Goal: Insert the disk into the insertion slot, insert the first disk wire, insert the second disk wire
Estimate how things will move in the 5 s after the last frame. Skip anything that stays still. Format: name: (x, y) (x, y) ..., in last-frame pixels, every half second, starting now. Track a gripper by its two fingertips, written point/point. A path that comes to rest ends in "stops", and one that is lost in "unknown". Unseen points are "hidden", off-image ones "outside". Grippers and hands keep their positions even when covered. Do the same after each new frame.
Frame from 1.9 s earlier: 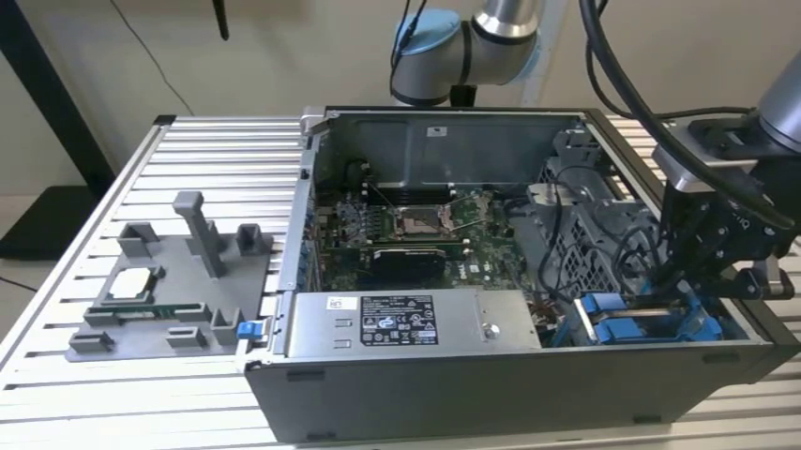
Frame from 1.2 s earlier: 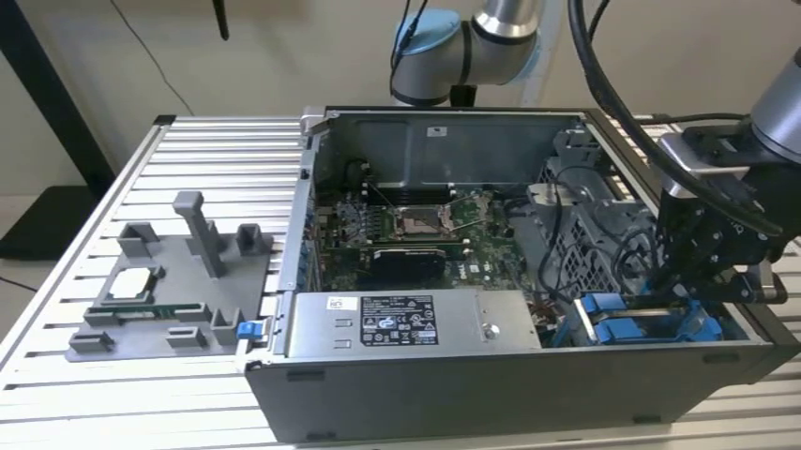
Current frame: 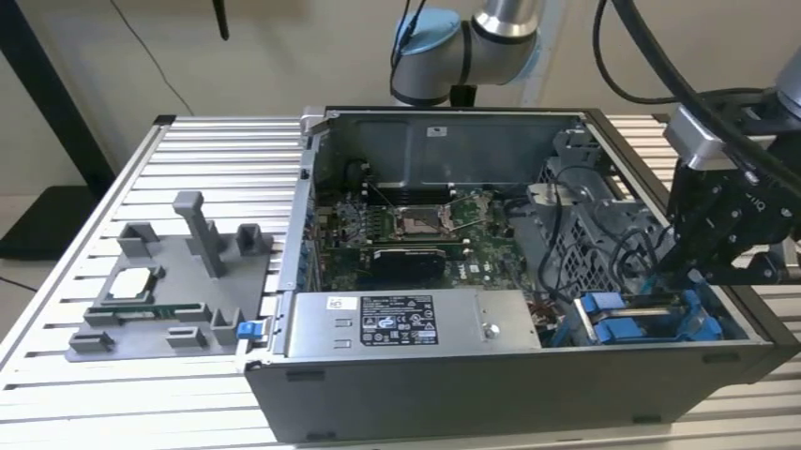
gripper: (660, 233)/(708, 309) (663, 226)/(711, 302) (668, 215)/(719, 291) (671, 211)/(722, 287) (675, 211)/(727, 287) (686, 210)/(739, 285) (696, 209)/(751, 284) (699, 207)/(754, 282) (694, 201)/(748, 274) (692, 194)/(745, 265) (685, 187)/(736, 254)

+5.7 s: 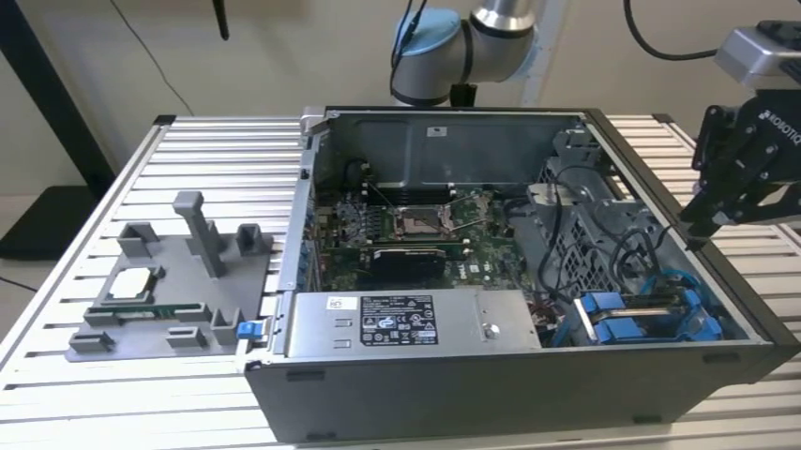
gripper: (681, 184)/(731, 250) (685, 187)/(735, 253) (687, 195)/(737, 263) (685, 200)/(735, 268) (694, 243)/(694, 243) (691, 241)/(691, 241) (690, 234)/(690, 234) (684, 228)/(684, 228) (680, 223)/(680, 223) (674, 218)/(674, 218) (668, 215)/(668, 215)

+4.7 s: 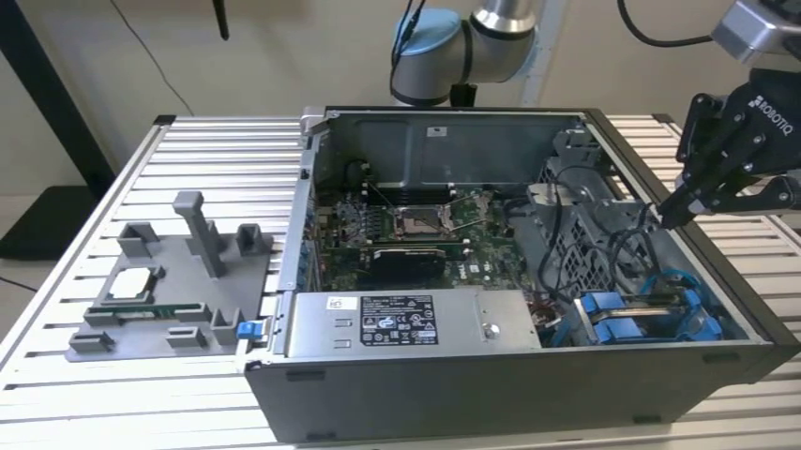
gripper: (672, 217)/(672, 217) (666, 214)/(666, 214) (662, 213)/(662, 213) (661, 213)/(661, 213) (661, 213)/(661, 213) (660, 213)/(660, 213) (653, 215)/(653, 215) (645, 218)/(645, 218) (640, 222)/(640, 222) (639, 230)/(639, 230) (640, 236)/(640, 236)

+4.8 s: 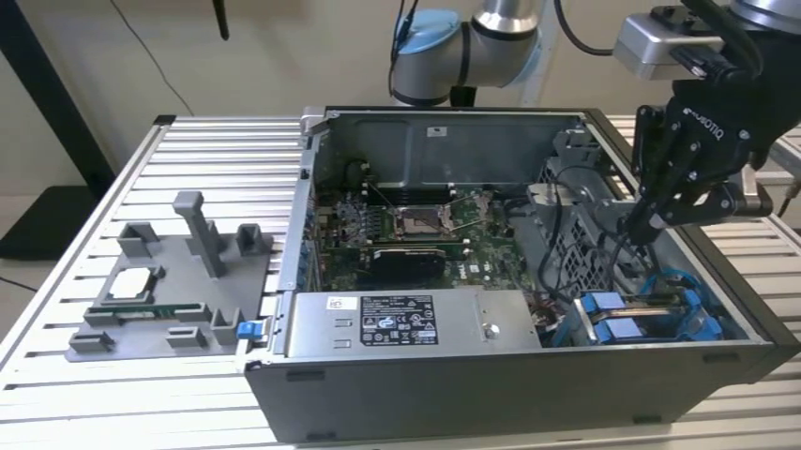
gripper: (639, 234)/(639, 234) (640, 239)/(640, 239) (641, 239)/(641, 239) (641, 240)/(641, 240) (641, 241)/(641, 241) (641, 247)/(641, 247) (641, 253)/(641, 253) (639, 260)/(639, 260) stops

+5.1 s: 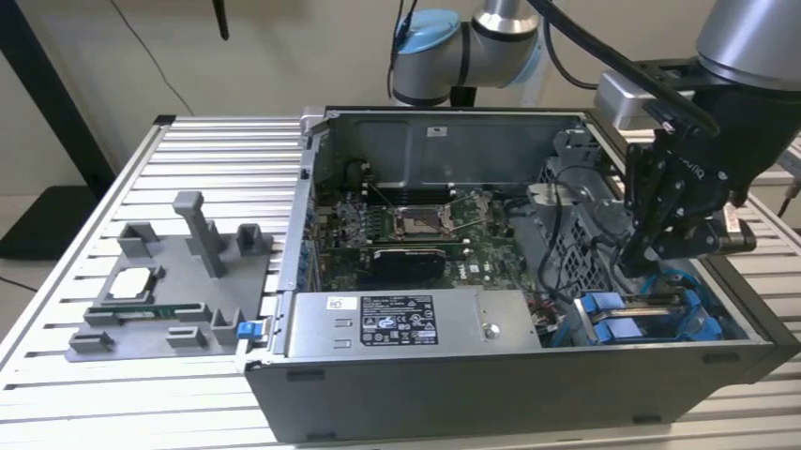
gripper: (637, 264)/(637, 264) (636, 269)/(636, 269) (639, 275)/(639, 275) (642, 279)/(642, 279) (645, 280)/(645, 280) (644, 283)/(644, 283) (645, 285)/(645, 285) stops

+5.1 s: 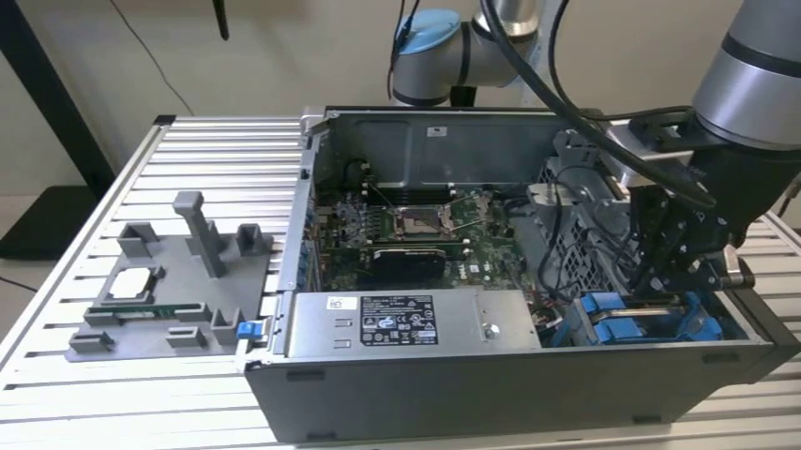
gripper: (644, 290)/(644, 290) (630, 245)/(678, 317) (633, 240)/(683, 312) (633, 239)/(683, 311) (634, 238)/(684, 310) (637, 232)/(689, 305) (643, 223)/(697, 295) (648, 214)/(705, 286) (653, 207)/(711, 279) (656, 201)/(716, 274) (656, 200)/(716, 273)

